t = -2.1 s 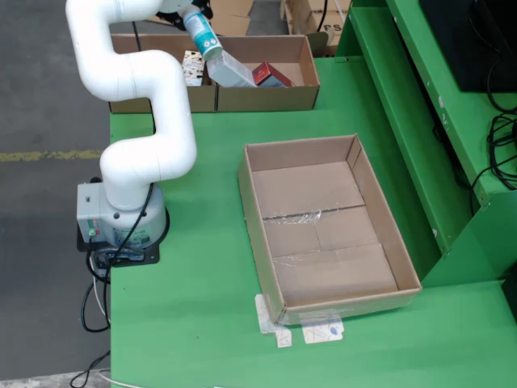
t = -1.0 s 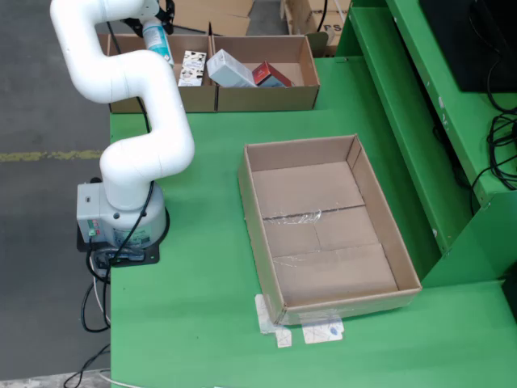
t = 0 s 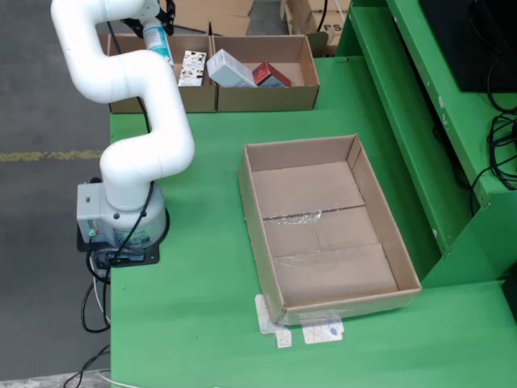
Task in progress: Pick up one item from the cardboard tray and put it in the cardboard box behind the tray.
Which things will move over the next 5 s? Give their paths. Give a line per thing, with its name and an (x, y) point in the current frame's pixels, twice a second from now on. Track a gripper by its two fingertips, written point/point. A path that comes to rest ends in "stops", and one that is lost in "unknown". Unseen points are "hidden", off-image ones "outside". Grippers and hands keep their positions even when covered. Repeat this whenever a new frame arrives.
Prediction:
white and teal bottle: (157, 42) (157, 42) (164, 45) (177, 42) (177, 50) (178, 59) (178, 62) (178, 62) (178, 63) (168, 66) (130, 70)
black two-finger gripper: (169, 32)/(141, 36) (169, 32)/(141, 36) (175, 33)/(148, 38) (186, 27)/(160, 34) (187, 37)/(161, 44) (188, 48)/(162, 53) (189, 53)/(162, 57) (189, 53)/(162, 57) (190, 52)/(162, 57) (195, 51)/(156, 56) (203, 46)/(147, 55)

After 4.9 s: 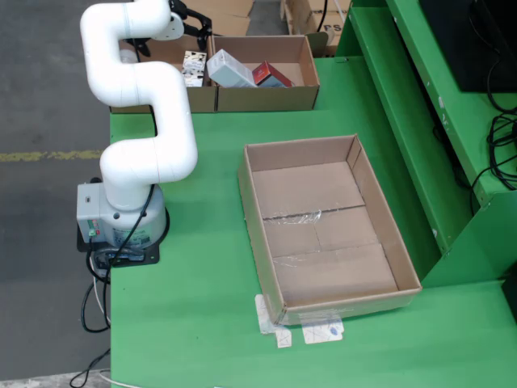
black two-finger gripper: (203, 47)/(147, 55) (204, 45)/(145, 54) (204, 45)/(145, 54) (205, 43)/(146, 53) (208, 37)/(149, 48) outside outside outside (279, 15)/(208, 12) (284, 62)/(215, 55) (289, 91)/(221, 76)

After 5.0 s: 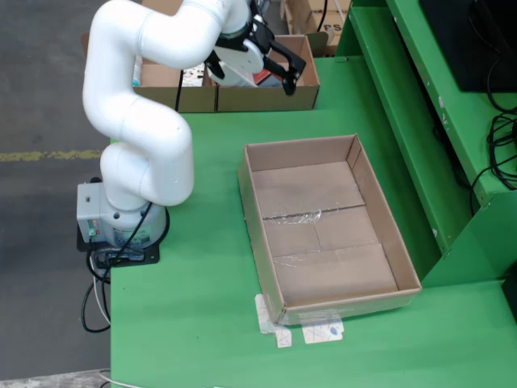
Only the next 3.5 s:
black two-finger gripper: (289, 91)/(221, 76) (288, 104)/(217, 83) (282, 99)/(215, 73) (286, 130)/(217, 100) (304, 158)/(225, 132) (328, 213)/(258, 158) (314, 280)/(268, 203) (280, 345)/(266, 227)

